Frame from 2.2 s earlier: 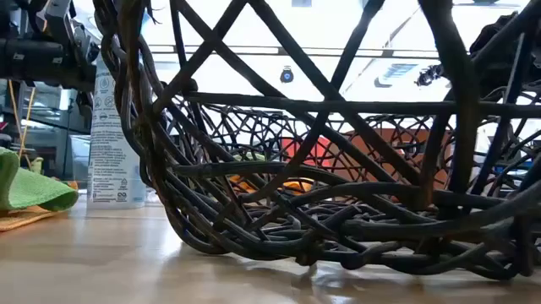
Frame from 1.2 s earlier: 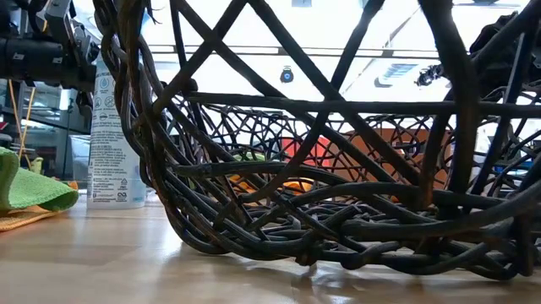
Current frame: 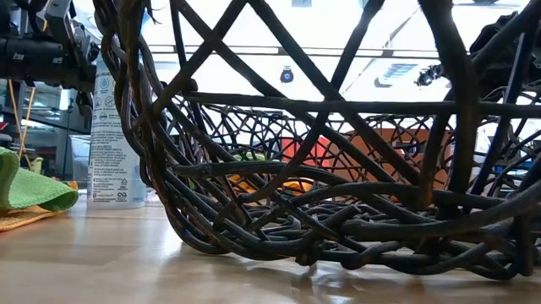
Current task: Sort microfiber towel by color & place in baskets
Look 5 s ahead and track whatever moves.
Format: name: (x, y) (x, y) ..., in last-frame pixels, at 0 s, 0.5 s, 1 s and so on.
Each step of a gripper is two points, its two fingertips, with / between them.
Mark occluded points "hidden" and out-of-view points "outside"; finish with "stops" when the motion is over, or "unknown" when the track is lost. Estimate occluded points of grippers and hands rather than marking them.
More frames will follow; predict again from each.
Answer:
green microfiber towel: (245, 165) (245, 165) (245, 165) (245, 165) (245, 165) (245, 165) (245, 165) (245, 165) (244, 165) (242, 159) (238, 106)
left gripper: (88, 125)/(103, 123) (88, 125)/(103, 123) (88, 125)/(103, 123) (90, 104)/(108, 103) (115, 64)/(137, 62) (214, 79)/(229, 72) (230, 147)/(247, 142) (231, 164)/(247, 162) (233, 167)/(243, 165) (235, 152)/(240, 152) (226, 86)/(231, 86)

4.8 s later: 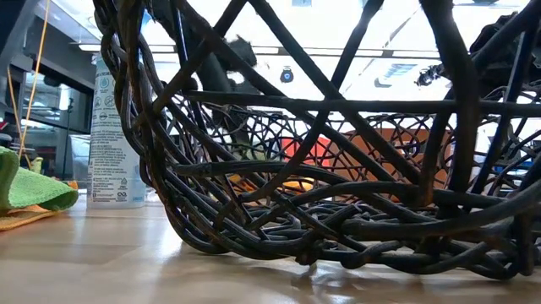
green microfiber towel: (240, 149) (235, 42) (209, 59) (182, 80) (156, 117) (134, 124) (112, 131) (110, 165) stops
left gripper: (235, 132)/(240, 132) (213, 19)/(218, 19) (191, 35)/(196, 35) (170, 54)/(175, 54) (147, 89)/(152, 89) (132, 99)/(138, 99) (117, 110)/(123, 110) (127, 110)/(150, 106) (156, 118)/(176, 115) (164, 154)/(181, 150) (168, 158)/(176, 157)

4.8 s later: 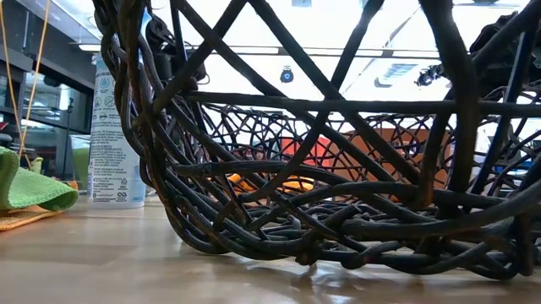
green microfiber towel: (110, 166) (113, 165) (137, 153) hidden hidden hidden hidden hidden hidden hidden hidden
left gripper: (169, 160)/(179, 159) (167, 155)/(172, 155) (155, 120)/(160, 120) (128, 119)/(133, 119) (128, 113)/(146, 110) (148, 74)/(161, 65) (161, 46)/(168, 32) outside outside outside outside
right gripper: (475, 98)/(490, 100) (475, 98)/(490, 100) (475, 98)/(490, 100) (475, 98)/(490, 100) (475, 98)/(490, 100) (474, 97)/(489, 99) (464, 69)/(476, 77) (450, 29)/(458, 46) outside outside outside

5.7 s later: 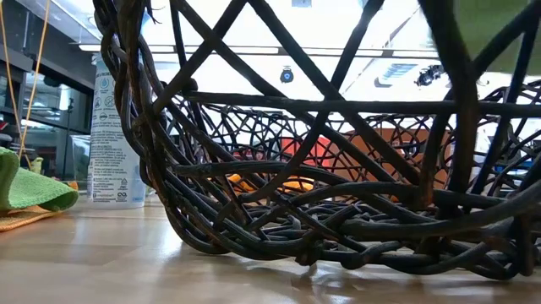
green microfiber towel: (495, 32) (283, 27) (190, 51) (178, 69) (169, 71) (164, 68) (165, 71) (171, 67) (161, 86) (147, 112) (137, 135)
left gripper: outside outside outside outside outside outside (140, 54)/(148, 38) (164, 47)/(170, 40) (157, 65)/(162, 61) (141, 88)/(146, 86) (130, 116)/(135, 114)
right gripper: outside outside (183, 13)/(186, 17) (175, 16)/(178, 19) (163, 17)/(166, 21) (158, 13)/(162, 16) (163, 14)/(166, 19) (167, 9)/(170, 20) (182, 5)/(187, 15) (201, 2)/(208, 9) (220, 0)/(230, 3)

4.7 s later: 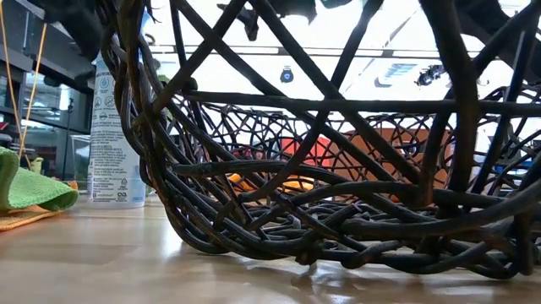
green microfiber towel: (142, 122) (135, 141) (131, 152) stops
green microfiber towel: (27, 184) (27, 184) (27, 184) (27, 184) (27, 184) (27, 184) (27, 184) (28, 184) (32, 183) (35, 182) (23, 165)
left gripper: (135, 98)/(140, 96) (130, 127)/(135, 125) (129, 140)/(138, 138) (135, 100)/(149, 90) (147, 32)/(164, 10) (106, 38)/(125, 25) outside outside outside outside outside

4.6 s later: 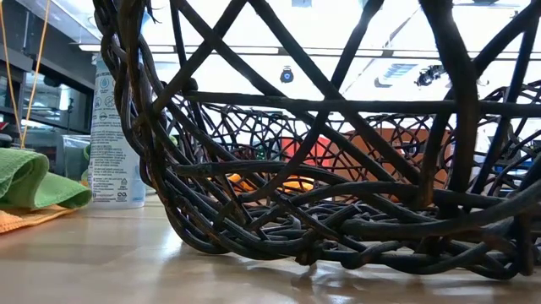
green microfiber towel: (129, 155) (129, 155) (129, 155) (129, 155) (129, 155) (129, 155) (129, 155) (128, 157) (126, 160) (123, 162) (119, 163)
green microfiber towel: (35, 182) (20, 160) (49, 90) (117, 46) (147, 60) (147, 88) (146, 116) hidden hidden hidden hidden
orange microfiber towel: (32, 211) (35, 207) (37, 203) stops
left gripper: outside outside outside outside outside outside (150, 95)/(156, 95) (142, 110)/(147, 110) (128, 135)/(133, 135) (131, 146)/(137, 146) (136, 124)/(152, 123)

